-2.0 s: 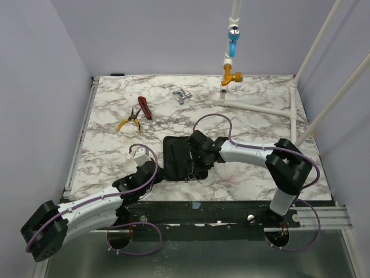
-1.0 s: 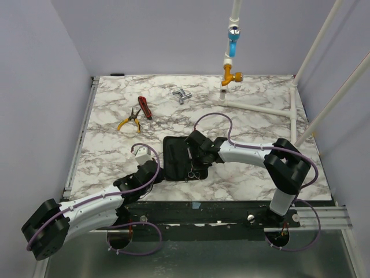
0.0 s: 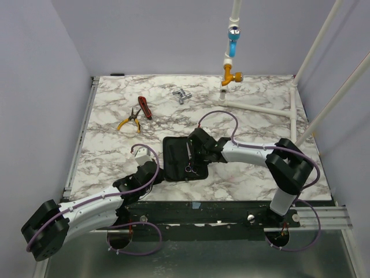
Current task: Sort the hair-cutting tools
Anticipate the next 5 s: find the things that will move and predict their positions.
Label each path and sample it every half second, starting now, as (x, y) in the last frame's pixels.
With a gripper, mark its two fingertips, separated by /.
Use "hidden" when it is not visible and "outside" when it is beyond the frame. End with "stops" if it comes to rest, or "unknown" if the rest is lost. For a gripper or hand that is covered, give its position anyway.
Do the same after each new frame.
black zip case: (185, 159) (187, 158) (188, 157) (190, 158) (193, 160) (196, 158) (196, 158) (197, 160) (195, 165) (199, 166) (200, 167)
silver hair scissors: (190, 160) (192, 160) (193, 159) (194, 161) (197, 164) (200, 163) (200, 163) (198, 166) (193, 170) (195, 174) (196, 174)
silver thinning shears: hidden hidden (201, 149) (203, 152) (208, 155) (211, 156) (211, 156) (210, 162) (204, 175) (208, 178) (208, 179)
robot's left gripper: (164, 171)/(164, 171) (164, 171)/(164, 171) (170, 167)/(170, 167) (170, 167)/(171, 167) (170, 166)/(170, 166) (164, 159)/(177, 157) (160, 173)/(170, 172) (173, 173)/(182, 174) (185, 158)/(195, 158) (184, 151)/(194, 150) (194, 143)/(203, 143)
robot's right gripper: (193, 163)/(197, 163) (205, 153)/(211, 153) (208, 159)/(215, 160) (207, 167)/(210, 167) (207, 172)/(212, 172) (212, 142)/(223, 144) (202, 132)/(213, 134) (208, 143)/(215, 144) (212, 162)/(219, 163) (214, 156)/(224, 158) (219, 154)/(222, 155)

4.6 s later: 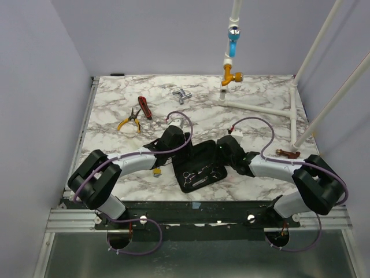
robot's left gripper: (185, 150)/(195, 150) (198, 140)/(206, 140) (197, 134)/(206, 134) (164, 160)/(179, 159) (167, 162)/(184, 162) (170, 164)/(186, 165) (172, 167)/(184, 167) (171, 168)/(183, 168) (170, 169)/(181, 169) (168, 171)/(179, 170) (163, 171)/(174, 170)
robot's right gripper: (214, 155)/(224, 157) (220, 156)/(222, 156) (227, 164)/(227, 164) stops

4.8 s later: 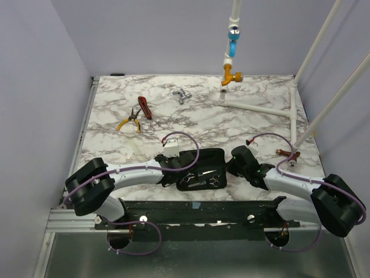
black zip case: (201, 169) (201, 169) (201, 169) (202, 169) (204, 172) (206, 175) (209, 178) (211, 181) (213, 183) (214, 185) (208, 178)
silver hair scissors: (197, 175) (196, 175) (196, 174) (196, 175) (198, 178) (199, 180) (201, 183) (204, 184) (206, 186) hidden hidden
silver thinning shears: (206, 182) (206, 182) (206, 182) (207, 183) (210, 184) (213, 186) (215, 187) (217, 188) (219, 189) (216, 191) hidden
robot's left gripper: (166, 171)/(177, 170) (158, 169)/(173, 168) (164, 155)/(181, 155) (179, 154)/(192, 157) (182, 155)/(192, 159) (187, 164)/(194, 168) (189, 168)/(196, 173) (196, 178)/(200, 182) (198, 178)/(202, 182) (202, 183)/(206, 188) (190, 175)/(201, 181)
robot's right gripper: (226, 165)/(226, 165) (226, 165)/(226, 165) (221, 165)/(228, 168) (215, 167)/(223, 169) (213, 163)/(220, 166) (208, 157)/(215, 162) (213, 162)/(220, 169) (218, 170)/(222, 175) (218, 166)/(224, 173) (219, 172)/(221, 175) (214, 167)/(215, 168)

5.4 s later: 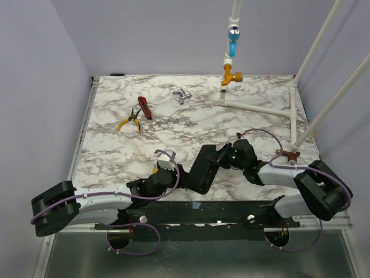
robot's left gripper: (180, 172)/(190, 174) (181, 172)/(191, 175) (182, 174)/(192, 176) (178, 176)/(188, 178) (174, 180)/(183, 182) (180, 178)/(187, 180) (183, 176)/(190, 177) (183, 176)/(190, 177) (179, 176)/(186, 178) (184, 177)/(190, 180) (187, 176)/(190, 177)
robot's right gripper: (209, 157)/(209, 157) (203, 162)/(208, 165) (201, 172)/(205, 174) (202, 172)/(202, 172) (203, 166)/(203, 166) (204, 168)/(205, 168) (204, 168)/(205, 169) (200, 173)/(200, 174) stops

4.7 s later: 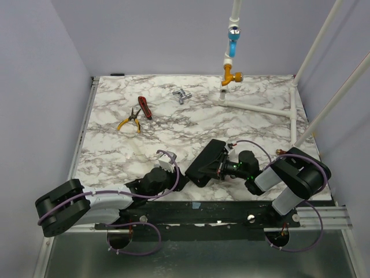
black zip case: (206, 163) (206, 163) (207, 164) (208, 163) (209, 162) (209, 162) (211, 163) (211, 164) (211, 164) (207, 164) (204, 171)
robot's left gripper: (184, 177)/(189, 178) (187, 177)/(189, 177) (188, 179)/(188, 179) (191, 181)/(191, 181) (197, 184)/(197, 184) (204, 186)/(204, 186) (207, 187)/(207, 187) (204, 183)/(210, 190) (182, 162)/(196, 165) (193, 160)/(205, 163) (196, 170)/(206, 174)
robot's right gripper: (199, 171)/(199, 171) (199, 171)/(199, 172) (199, 172)/(199, 173) (201, 173)/(201, 173) (201, 173)/(201, 173) (202, 173)/(202, 173) (206, 168)/(209, 170) (212, 166)/(220, 170) (219, 158)/(229, 163) (217, 157)/(224, 161) (213, 162)/(217, 164)

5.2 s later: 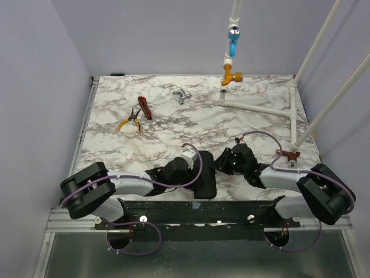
black zip case: (203, 175) (199, 188) (199, 189) (198, 190) (197, 190) (195, 190) (195, 188) (195, 165) (190, 154) (191, 151) (194, 150)
robot's left gripper: (196, 179)/(205, 183) (188, 191)/(201, 196) (186, 199)/(198, 201) (190, 207)/(199, 209) (190, 208)/(197, 210) (189, 208)/(195, 211) (193, 207)/(197, 211) (188, 188)/(195, 197) (174, 173)/(179, 186) (183, 164)/(190, 179) (193, 173)/(194, 182)
robot's right gripper: (210, 165)/(214, 167) (207, 181)/(214, 184) (206, 193)/(213, 195) (201, 204)/(209, 206) (199, 203)/(204, 205) (198, 203)/(200, 204) (191, 200)/(193, 200) (187, 180)/(187, 179) (181, 168)/(181, 167) (185, 166)/(184, 165) (187, 167)/(186, 166)

